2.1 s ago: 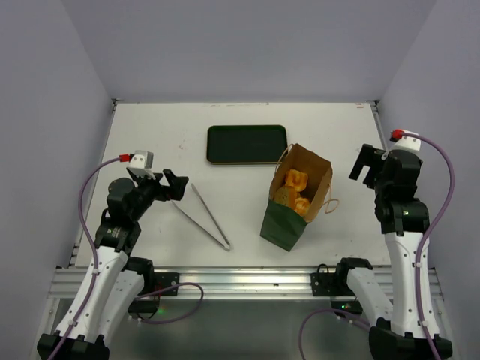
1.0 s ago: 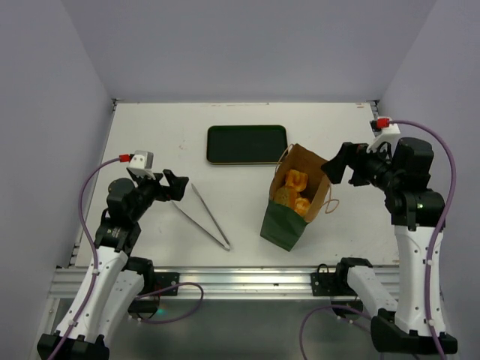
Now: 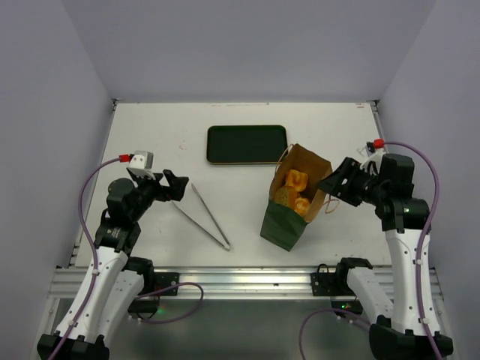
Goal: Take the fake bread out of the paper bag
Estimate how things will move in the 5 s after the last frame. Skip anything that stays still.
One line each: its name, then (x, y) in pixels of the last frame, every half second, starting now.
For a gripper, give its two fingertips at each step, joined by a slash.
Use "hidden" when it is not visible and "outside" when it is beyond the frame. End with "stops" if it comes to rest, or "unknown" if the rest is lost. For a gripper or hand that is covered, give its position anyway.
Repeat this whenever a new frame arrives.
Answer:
green paper bag: (296, 196) (299, 193) (313, 180) (324, 164) (306, 163) (312, 166) (318, 169) (325, 171) (334, 167) (334, 173) (325, 180)
round bread bun: (301, 207) (306, 204) (321, 193) (331, 183) (318, 179) (321, 182) (325, 184) (334, 187) hidden hidden hidden
seeded bread slice: (286, 200) (289, 198) (307, 187) (322, 170) (304, 175) (306, 176) (308, 178) (319, 185) (331, 178) hidden hidden
golden twisted bread: (295, 182) (298, 178) (315, 166) (332, 160) (312, 165) (316, 165) (320, 166) (327, 170) (339, 163) hidden hidden
robot's left gripper: (163, 174)/(187, 178) (165, 174)/(188, 178) (171, 174)/(192, 180) (184, 186)/(201, 187) (199, 204)/(217, 200) (203, 211)/(223, 207) (204, 208)/(224, 203) (202, 206)/(223, 201) (200, 207)/(221, 203) (199, 208)/(220, 204) (200, 213)/(221, 209)
robot's right gripper: (317, 184)/(330, 190) (321, 189)/(321, 189) (338, 159)/(339, 159) (342, 150)/(343, 150) (315, 164)/(315, 163) (304, 174)/(305, 174) (332, 152)/(333, 152) (343, 149)/(344, 149) (360, 139)/(360, 138) (330, 162)/(330, 161) (315, 168)/(316, 168)

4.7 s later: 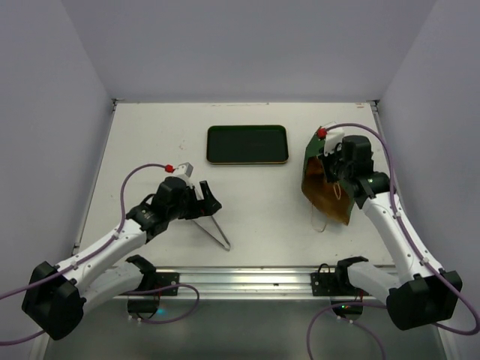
green paper bag: (330, 180) (322, 181) (321, 179) (321, 178) (320, 178) (320, 177) (321, 175) (321, 176) (323, 177) stops
metal tongs: (205, 219) (205, 219) (205, 219) (205, 219) (205, 219) (205, 219) (206, 219) (213, 209) (232, 201) (251, 203) (257, 208)
robot's left gripper: (199, 209)/(220, 205) (201, 214)/(222, 210) (205, 211)/(227, 207) (201, 233)/(222, 221) (204, 234)/(224, 220) (205, 233)/(218, 221) (205, 228)/(211, 223) (211, 217)/(214, 216) (232, 214)/(236, 216) (245, 212)/(250, 215) (248, 215)/(253, 218)
robot's right gripper: (323, 166)/(323, 166) (313, 168)/(313, 167) (309, 166)/(309, 166) (309, 164)/(310, 164) (310, 165)/(310, 165) (310, 165)/(311, 165) (312, 165)/(312, 165) (313, 165)/(314, 165) (315, 168)/(316, 168) (318, 168)/(319, 168) (320, 167)/(321, 167)

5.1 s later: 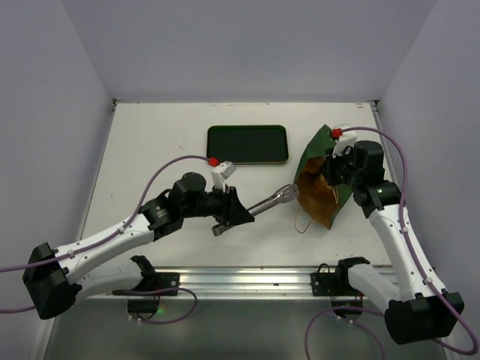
metal tongs: (257, 209) (274, 210) (288, 201) (293, 196) (296, 192) (298, 193) (296, 196) (287, 201) (268, 208) (247, 188) (246, 157)
round bread bun: hidden hidden hidden hidden (328, 179) (327, 180) (325, 181) (319, 184) (308, 191) (286, 168) (273, 139)
robot's left gripper: (249, 216)/(254, 218) (268, 218)/(273, 219) (282, 207)/(288, 208) (284, 202)/(293, 203) (287, 200)/(297, 200) (291, 197)/(301, 197) (295, 200)/(297, 200) (283, 207)/(285, 207) (266, 220)/(268, 221) (233, 195)/(235, 196) (245, 165)/(248, 165)
robot's right gripper: (320, 168)/(321, 167) (319, 167)/(320, 167) (319, 166)/(320, 166) (319, 166)/(320, 165) (319, 165)/(320, 165) (319, 165)/(319, 165) (319, 165)/(320, 165) (322, 163)/(323, 163) (328, 159)/(329, 159) stops

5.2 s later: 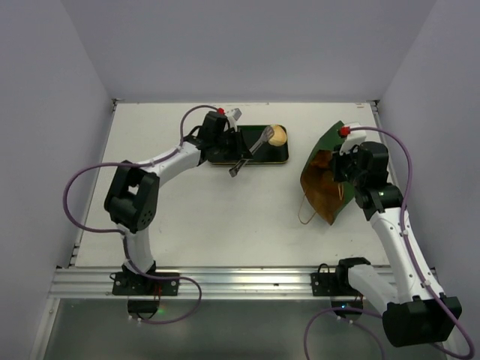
metal tongs: (252, 150) (255, 144) (256, 143) (253, 151) (247, 163) (242, 174) (261, 210) (288, 215) (304, 203) (307, 200) (306, 197)
robot's left gripper: (250, 157)/(252, 157) (254, 149)/(256, 148) (251, 150)/(258, 149) (247, 148)/(255, 146) (241, 150)/(249, 149) (239, 177)/(246, 179) (255, 221)/(261, 223) (280, 221)/(289, 222) (295, 213)/(304, 213) (298, 212)/(308, 211) (296, 208)/(305, 206)
robot's right gripper: (330, 162)/(330, 162) (330, 163)/(330, 163) (330, 163)/(331, 163) (330, 163)/(331, 163) (330, 163)/(331, 162) (329, 163)/(329, 163) (328, 164)/(328, 164) (327, 166)/(328, 165) (326, 169)/(326, 169) (324, 171)/(325, 171) (323, 172)/(324, 172)

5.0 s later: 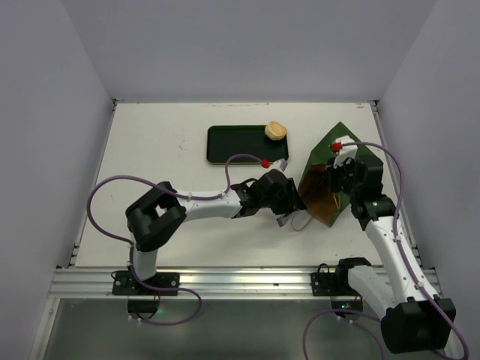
metal tongs: (306, 197) (307, 193) (304, 196) (287, 205) (260, 220) (248, 197) (242, 169) (241, 161) (241, 161) (239, 155) (240, 163)
seeded bread slice: hidden hidden hidden (322, 190) (308, 207) (292, 183) (277, 155) (275, 148) stops
robot's left gripper: (296, 209)/(305, 207) (300, 206)/(308, 204) (303, 205)/(305, 204) (290, 214)/(292, 214) (257, 230)/(259, 231) (225, 201)/(227, 201) (236, 169)/(238, 169) (241, 167)/(242, 167) (238, 168)/(243, 167) (234, 163)/(241, 162) (229, 161)/(235, 160)

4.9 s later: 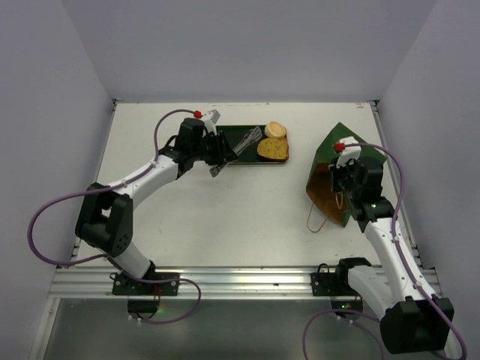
metal tongs: (236, 151) (250, 192) (277, 215) (296, 204) (306, 193) (314, 186) (320, 181) (320, 180) (307, 190) (290, 200) (278, 207)
robot's left gripper: (231, 158)/(238, 158) (240, 196)/(244, 199) (270, 230)/(276, 234) (292, 204)/(299, 208) (286, 195)/(294, 200) (289, 190)/(298, 195) (294, 185)/(303, 191) (295, 185)/(301, 189) (288, 195)/(293, 199) (280, 202)/(285, 206) (269, 212)/(274, 216)

